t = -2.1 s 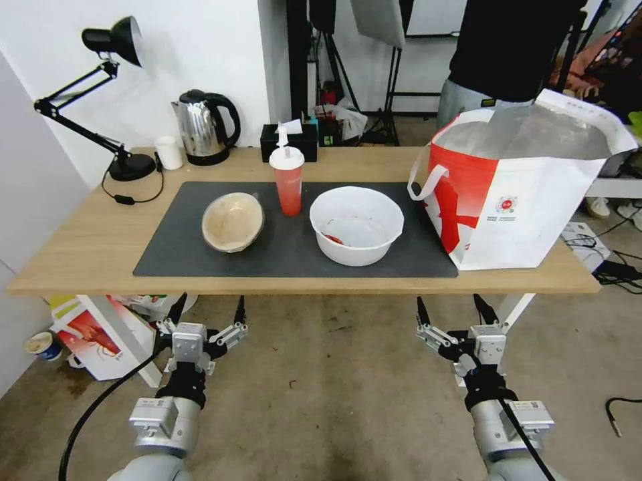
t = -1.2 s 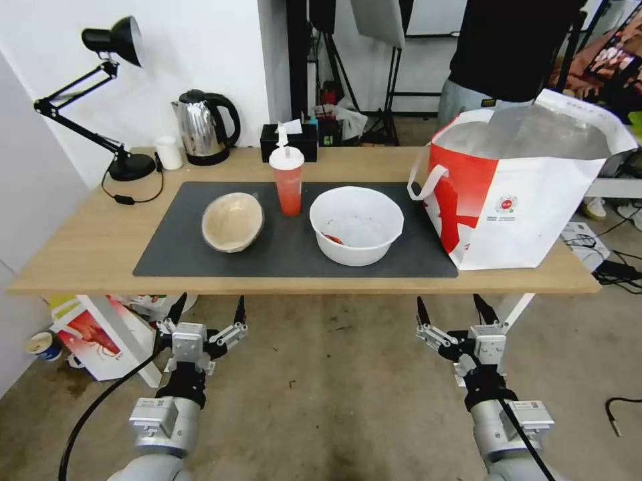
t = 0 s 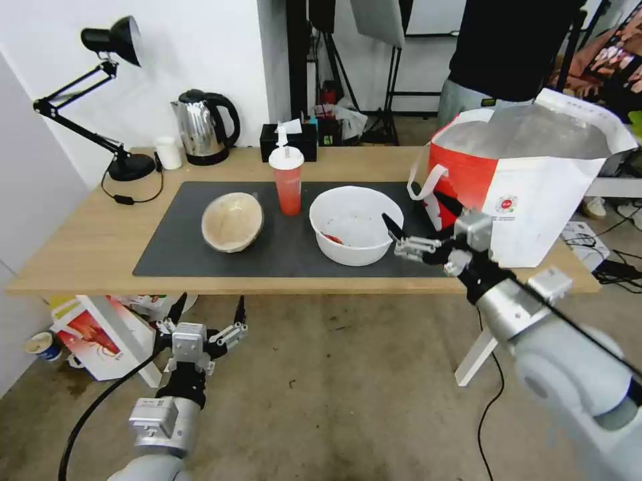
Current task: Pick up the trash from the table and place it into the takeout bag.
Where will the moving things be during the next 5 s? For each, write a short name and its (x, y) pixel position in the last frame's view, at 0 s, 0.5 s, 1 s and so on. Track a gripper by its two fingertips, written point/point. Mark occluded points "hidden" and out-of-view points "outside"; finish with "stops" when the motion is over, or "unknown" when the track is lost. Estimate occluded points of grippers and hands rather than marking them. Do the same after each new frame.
robot's right gripper: (434, 194)/(384, 216) (426, 152)/(379, 188) (432, 138)/(386, 181) (405, 134)/(366, 182) (391, 132)/(359, 183) (359, 173)/(332, 215) (354, 187)/(330, 228) (361, 195)/(338, 236) (363, 196)/(340, 238) (360, 200)/(338, 239) (359, 198)/(338, 233)

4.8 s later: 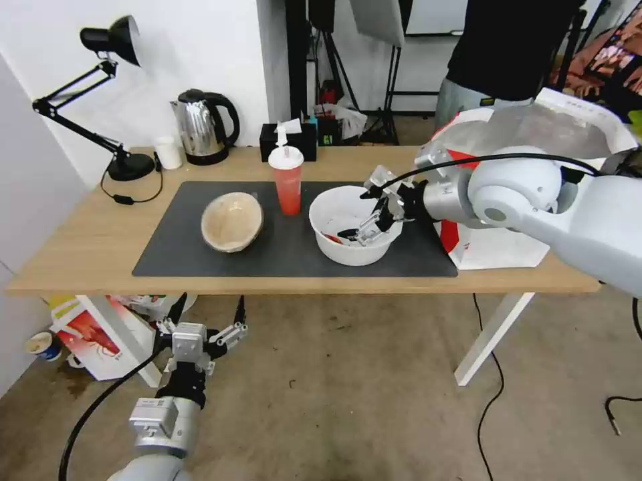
robot's right gripper: (360, 198)/(338, 234) (356, 200)/(335, 235) (348, 203)/(327, 238) (349, 207)/(329, 242) (358, 217)/(338, 253) (357, 226)/(338, 262) stops

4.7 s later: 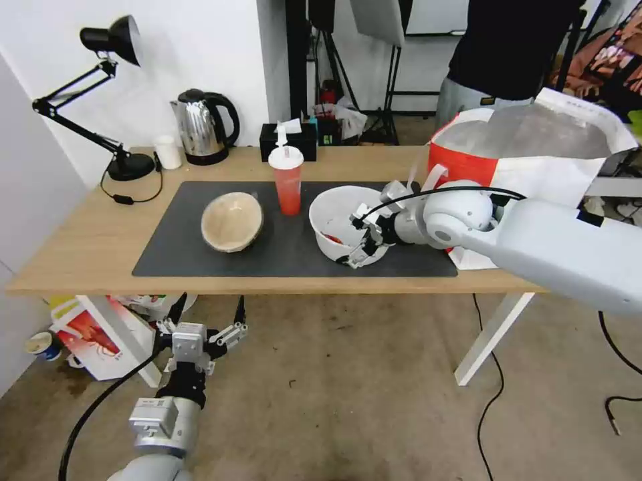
white plastic bowl: (356, 224) (356, 224) (356, 224) (356, 223) (360, 220) (364, 219) (362, 213) (361, 190) (361, 155) (363, 126) (375, 107)
robot's right gripper: (356, 229)/(337, 261) (359, 231)/(339, 262) (361, 234)/(342, 265) (358, 234)/(343, 257) (348, 242)/(343, 250) (341, 242)/(341, 242) (338, 238)/(338, 238) (334, 214)/(334, 214) (333, 175)/(333, 175) (331, 148)/(331, 148) (340, 134)/(340, 134)

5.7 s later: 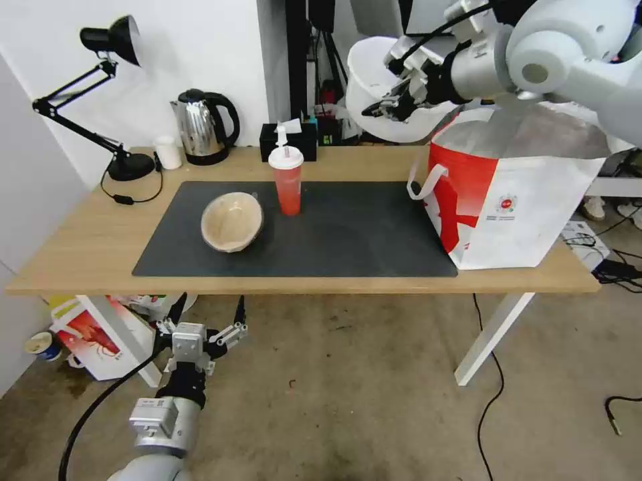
white plastic bowl: (399, 89) (432, 91) (465, 93) (494, 96) (494, 116) (493, 132) (492, 146) hidden hidden hidden hidden
robot's right gripper: (364, 112)/(364, 112) (391, 104)/(391, 104) (427, 105)/(427, 106) (453, 114)/(453, 114) (454, 141)/(454, 141) (452, 156)/(452, 156) (453, 154)/(453, 154) (462, 142)/(445, 154) (470, 129)/(436, 154) (474, 118)/(438, 144) (494, 55)/(448, 70)

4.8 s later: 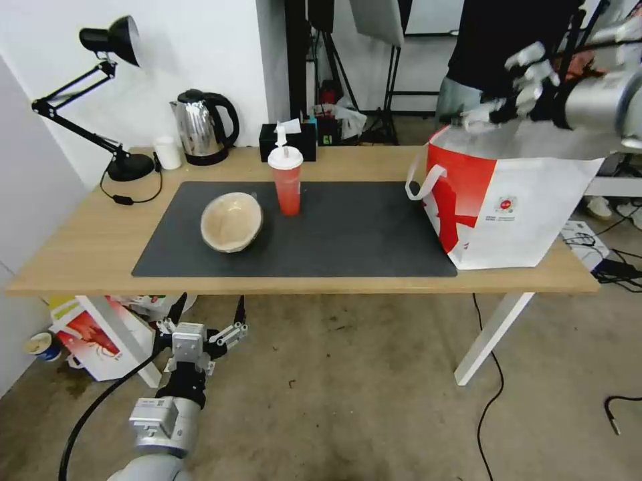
robot's right gripper: (481, 85)/(441, 107) (485, 30)/(433, 37) (472, 42)/(413, 47) (505, 102)/(439, 101) (509, 160)/(438, 161) (492, 228)/(421, 229) (482, 257)/(415, 255) (478, 277)/(415, 275) (475, 289)/(413, 285) (474, 298)/(412, 294) (473, 296)/(412, 292)

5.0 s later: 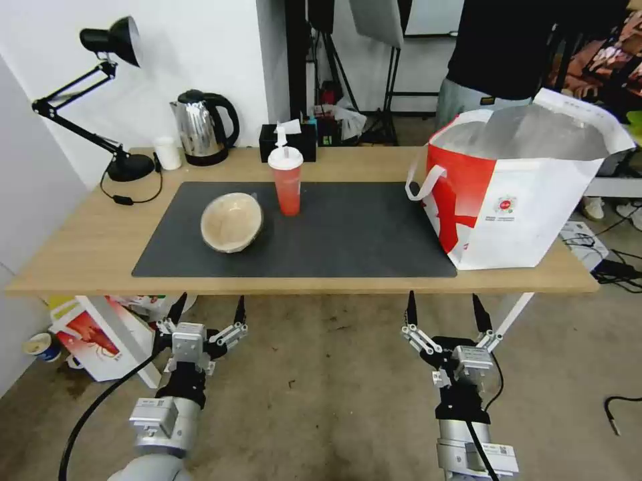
robot's right gripper: (473, 296)/(412, 292) (472, 296)/(411, 292) (466, 293)/(406, 290) (385, 255)/(334, 282) (364, 225)/(317, 252) (359, 195)/(316, 204) (361, 176)/(317, 186) (354, 175)/(313, 186) (346, 177)/(308, 187) (341, 174)/(303, 183) (332, 171)/(295, 179)

